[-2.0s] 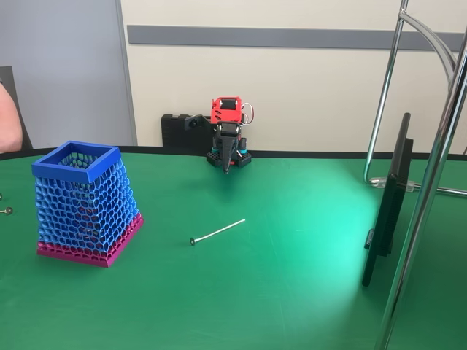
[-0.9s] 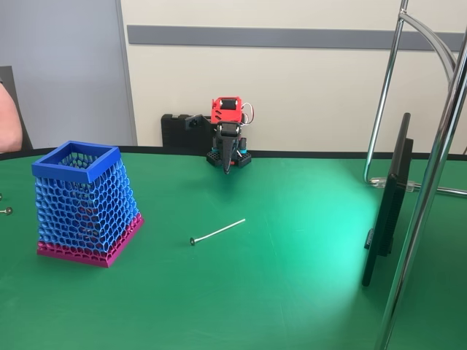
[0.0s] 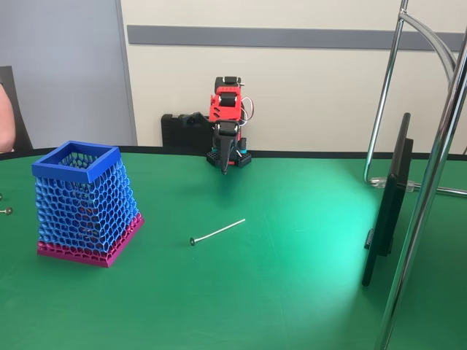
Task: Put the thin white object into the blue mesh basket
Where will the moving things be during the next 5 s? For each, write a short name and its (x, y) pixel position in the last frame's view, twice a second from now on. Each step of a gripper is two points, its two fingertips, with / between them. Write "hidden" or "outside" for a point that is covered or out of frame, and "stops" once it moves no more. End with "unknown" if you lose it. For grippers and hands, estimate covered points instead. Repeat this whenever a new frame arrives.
gripper: (224, 175)/(224, 175) (212, 175)/(212, 175) (200, 189)/(200, 189) (196, 204)/(196, 204) (195, 218)/(198, 220) (195, 226)/(200, 229) (197, 236)/(203, 238) (194, 238)/(200, 241) stops

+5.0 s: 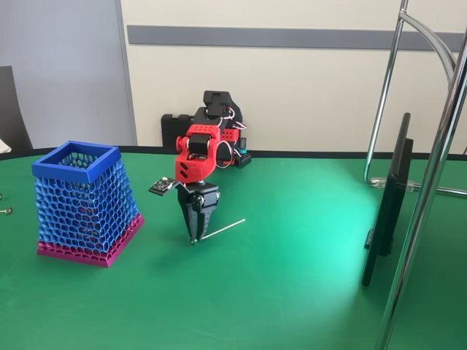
thin white wick with metal base: (217, 231) (217, 231) (217, 230) (212, 226) (197, 212) (137, 155) (93, 123) (86, 127) (90, 141) (100, 156) (104, 161)
gripper: (193, 240)/(199, 243) (193, 241)/(198, 243) (193, 240)/(196, 242) (193, 239)/(193, 239) (180, 219)/(180, 219) (116, 137)/(116, 137) (68, 88)/(68, 88) (64, 65)/(64, 65) (73, 114)/(73, 114) (77, 128)/(80, 129) (101, 133)/(105, 134)

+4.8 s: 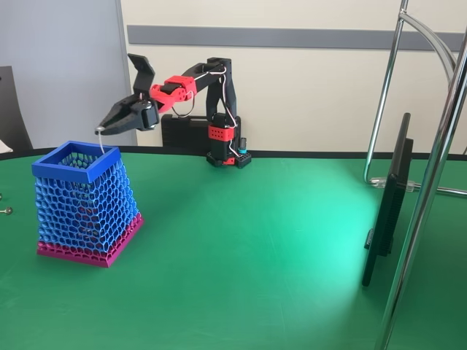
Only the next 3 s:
gripper: (92, 133)/(96, 134) (111, 129)/(115, 130) (144, 127)/(146, 127) (177, 134)/(179, 133) (205, 149)/(206, 149) (228, 167)/(229, 166) (230, 175)/(230, 174)

